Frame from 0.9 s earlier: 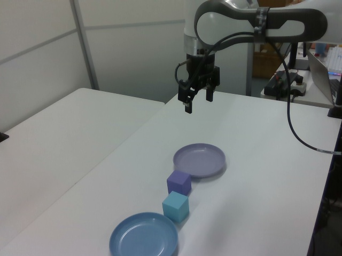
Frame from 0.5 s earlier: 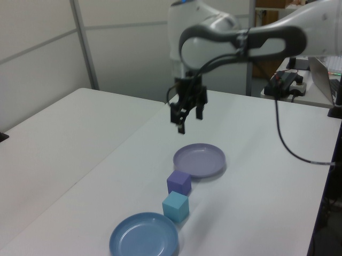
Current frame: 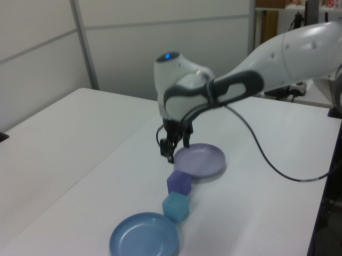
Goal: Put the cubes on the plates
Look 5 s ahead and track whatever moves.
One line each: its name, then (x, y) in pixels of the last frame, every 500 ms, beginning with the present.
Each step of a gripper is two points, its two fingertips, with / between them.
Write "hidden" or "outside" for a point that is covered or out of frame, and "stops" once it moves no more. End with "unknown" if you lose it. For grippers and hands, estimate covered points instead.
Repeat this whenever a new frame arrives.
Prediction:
purple cube: (179, 183) (179, 184) (180, 184) (184, 183) (186, 172) (204, 147) (201, 155) stops
light blue cube: (176, 207) (176, 207) (176, 207) (176, 207) (176, 207) (176, 207) (176, 207) (176, 207) (176, 207) (176, 207) (172, 192)
gripper: (187, 148)/(172, 162) (186, 161)/(173, 176) (183, 169)/(172, 186) (184, 178)/(177, 190) (180, 164)/(173, 175) (203, 140)/(195, 149) (196, 141)/(184, 154) (180, 162)/(168, 177) (176, 188)/(164, 206) (181, 199)/(172, 215) (177, 187)/(171, 198)

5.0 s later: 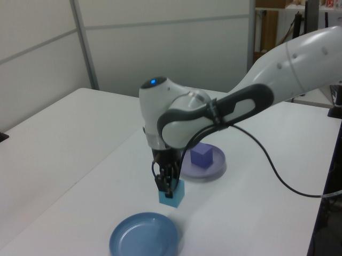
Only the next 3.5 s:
light blue cube: (172, 192) (154, 219) (148, 222) (153, 227) (154, 230) stops
gripper: (177, 187)/(171, 198) (160, 209)/(153, 222) (157, 202)/(145, 223) (179, 146)/(165, 163) (204, 116)/(188, 129) (204, 118)/(189, 132) (204, 118)/(188, 131) (206, 114)/(189, 127)

